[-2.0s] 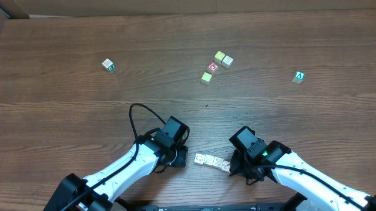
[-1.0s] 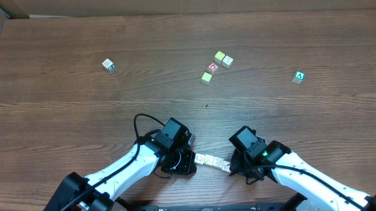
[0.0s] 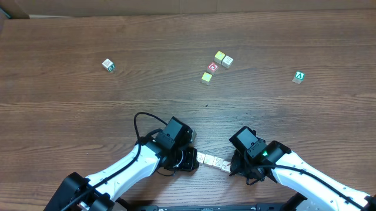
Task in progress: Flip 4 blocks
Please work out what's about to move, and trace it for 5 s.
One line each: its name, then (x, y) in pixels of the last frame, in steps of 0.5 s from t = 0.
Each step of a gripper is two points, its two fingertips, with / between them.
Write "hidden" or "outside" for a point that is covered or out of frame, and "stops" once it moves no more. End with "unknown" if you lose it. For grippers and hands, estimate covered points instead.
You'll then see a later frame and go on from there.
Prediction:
robot's left gripper: (197, 166)/(197, 166) (198, 168)/(198, 168) (198, 167)/(198, 167) (200, 167)/(200, 167) (200, 166)/(200, 166) (199, 169)/(199, 169) (192, 172)/(192, 172) (188, 170)/(188, 170) (185, 167)/(185, 167) stops
robot's right gripper: (239, 168)/(239, 168) (239, 169)/(239, 169) (239, 169)/(239, 169) (239, 169)/(239, 169) (239, 169)/(239, 169) (239, 169)/(239, 169) (238, 172)/(238, 172) (228, 177)/(228, 177) (222, 181)/(222, 181) (223, 177)/(223, 177) (225, 175)/(225, 175)

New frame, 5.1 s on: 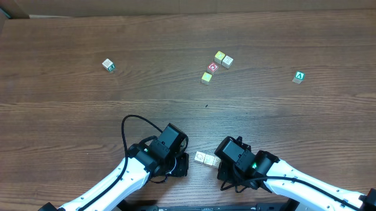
white wooden block: hidden hidden (227, 165) hidden hidden hidden hidden hidden (224, 169) (223, 170) (221, 170)
robot's left gripper: (184, 168)/(184, 168) (184, 168)/(184, 168) (181, 162)/(181, 162) (179, 148)/(179, 148) (187, 150)/(187, 150) (192, 156)/(192, 156) (192, 157)/(192, 157) (194, 156)/(194, 156) (193, 156)/(193, 156) (193, 154)/(193, 154) (192, 151)/(193, 151)
robot's right gripper: (225, 174)/(225, 174) (226, 174)/(226, 174) (236, 171)/(236, 171) (237, 167)/(237, 167) (235, 166)/(235, 166) (233, 167)/(233, 167) (233, 167)/(233, 167) (232, 170)/(232, 170) (229, 174)/(229, 174) (226, 177)/(226, 177) (224, 177)/(224, 177)

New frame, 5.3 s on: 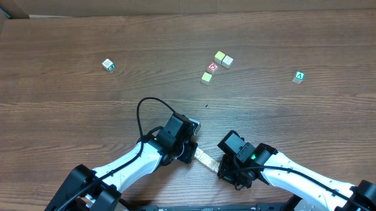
white wooden block: (212, 165) (212, 165) (211, 165) (210, 165) (209, 164) (209, 164) (208, 164) (208, 164) (206, 165) stops
white wooden block: (220, 171) (219, 171) (219, 171) (218, 171) (217, 170) (216, 170) (215, 170) (215, 170) (214, 171) (212, 173) (211, 173)
robot's right gripper: (223, 178)/(223, 178) (223, 178)/(223, 178) (222, 180)/(222, 180) (221, 180)/(221, 180) (220, 178)/(220, 178) (218, 178)/(218, 178) (217, 179)/(217, 179) (217, 180)/(217, 180) (215, 181)/(215, 181) (212, 183)/(212, 183) (209, 186)/(209, 186)

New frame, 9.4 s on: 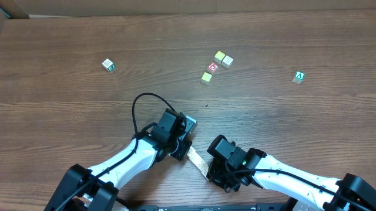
robot's right gripper: (211, 180)/(211, 180) (209, 179)/(209, 179) (209, 180)/(209, 180) (209, 180)/(209, 180) (208, 181)/(208, 181) (205, 181)/(205, 181) (204, 181)/(204, 181) (203, 182)/(203, 182) (201, 183)/(201, 183) (205, 183)/(205, 183) (207, 182)/(207, 182)

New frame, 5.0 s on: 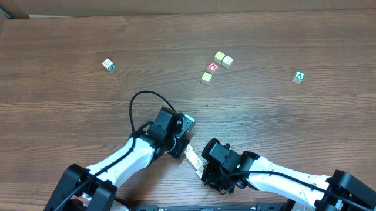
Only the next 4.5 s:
robot's right gripper: (207, 182)/(207, 182) (206, 180)/(206, 181) (207, 180)/(207, 180) (208, 178)/(208, 178) (208, 178)/(208, 178) (208, 185)/(208, 185) (197, 187)/(197, 187) (197, 186)/(197, 186) (198, 182)/(198, 182) (198, 182)/(198, 182)

